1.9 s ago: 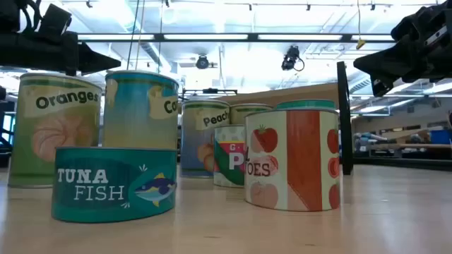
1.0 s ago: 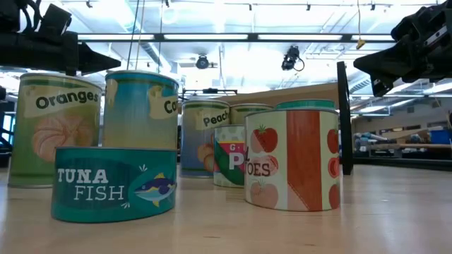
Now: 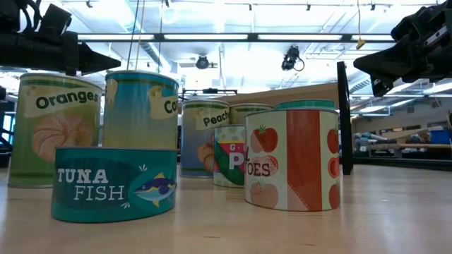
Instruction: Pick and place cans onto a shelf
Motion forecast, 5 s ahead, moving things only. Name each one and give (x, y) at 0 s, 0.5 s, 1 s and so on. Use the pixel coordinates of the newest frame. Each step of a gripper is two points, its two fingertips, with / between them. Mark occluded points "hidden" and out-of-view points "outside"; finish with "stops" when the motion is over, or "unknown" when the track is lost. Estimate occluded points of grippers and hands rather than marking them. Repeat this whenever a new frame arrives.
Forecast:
robot's left gripper: (120, 65)/(120, 65) (120, 65)/(120, 65) (120, 65)/(120, 65) (120, 65)/(120, 65) (120, 54)/(120, 52) (116, 35)/(115, 33) outside outside outside outside outside
robot's right gripper: (353, 65)/(352, 67) (353, 65)/(352, 67) (351, 59)/(350, 61) (358, 12)/(357, 14) outside outside outside outside outside outside outside

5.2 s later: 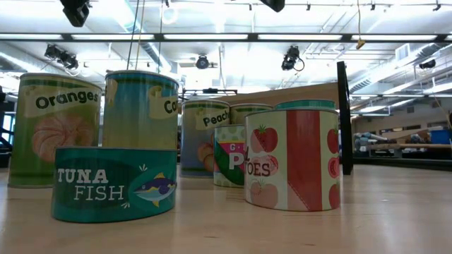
robot's left gripper: outside outside outside outside outside outside (123, 11)/outside (128, 18)/outside (132, 31)/(132, 19) (124, 36)/(126, 22) (121, 41)/(123, 25)
robot's right gripper: outside outside outside (271, 1)/(264, 32) (294, 21)/(283, 52) (255, 8)/(251, 38) (210, 23)/(210, 45) outside/(195, 23) (187, 63)/(188, 76) (208, 75)/(205, 86) (226, 85)/(214, 95)

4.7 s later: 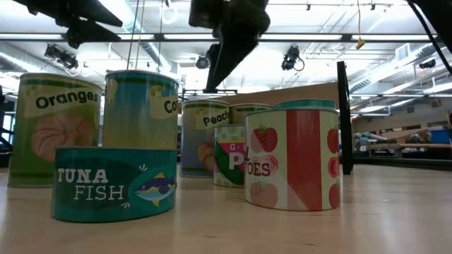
pears can: (251, 140) (251, 140) (251, 140) (251, 140) (251, 139) (244, 130) (234, 104) (237, 77) (259, 71) (282, 65) (308, 67)
peaches can: (205, 139) (205, 139) (205, 139) (205, 139) (205, 139) (198, 139) (190, 138) (186, 138) stops
robot's right gripper: (215, 82)/(208, 91) (239, 89)/(223, 100) (252, 108)/(233, 117) (266, 127)/(241, 132) (260, 136)/(241, 138) (253, 128)/(236, 131) (237, 105)/(225, 111) (230, 58)/(222, 71) (239, 36)/(241, 54) (265, 42)/(273, 56) (304, 66)/(316, 76)

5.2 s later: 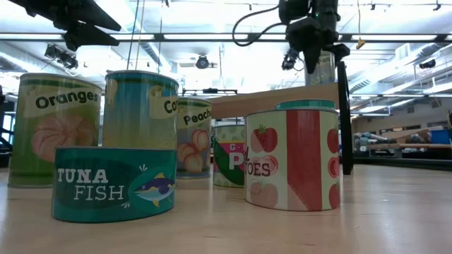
robot's right gripper: (309, 74)/(325, 81) (308, 80)/(328, 85) (313, 79)/(333, 83) (314, 78)/(336, 82) (311, 75)/(334, 81) (307, 70)/(330, 76) (304, 68)/(327, 76) (304, 68)/(326, 76) (302, 55)/(322, 63) (280, 35)/(293, 47) (244, 23)/(251, 43)

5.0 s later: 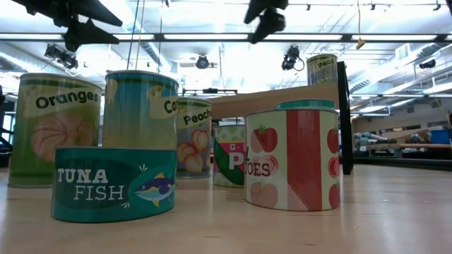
peaches can: (186, 138) (186, 138) (186, 138) (186, 138) (186, 138) (183, 138) (178, 138) (174, 138) stops
robot's left gripper: (120, 41)/(123, 24) (117, 28)/(113, 7) (110, 14)/outside outside (104, 9)/outside (102, 21)/outside (103, 24)/(99, 0) (102, 26)/(99, 3) (101, 30)/(98, 6) stops
robot's right gripper: (244, 23)/(251, 43) (208, 13)/(217, 41) outside/(199, 15) outside/(174, 23) (178, 41)/(178, 58) (177, 77)/(169, 86) (182, 102)/(171, 105) (176, 96)/(168, 101) (153, 80)/(154, 90) (147, 97)/(150, 105) (162, 115)/(161, 120)

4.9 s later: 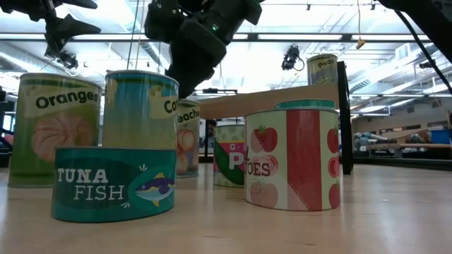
peaches can: (174, 138) (173, 138) (176, 99) (188, 66) (212, 47) (236, 49) (258, 60) (280, 72) (293, 75) (295, 79) (295, 80)
robot's right gripper: (157, 107)/(157, 114) (165, 121)/(164, 124) (169, 89)/(175, 97) (172, 38)/(182, 55) (197, 28)/(208, 44) (237, 40)/(251, 48) (247, 54)/(263, 59) (266, 67)/(282, 72) (279, 74)/(296, 78) (281, 77)/(297, 81) (281, 78)/(298, 81)

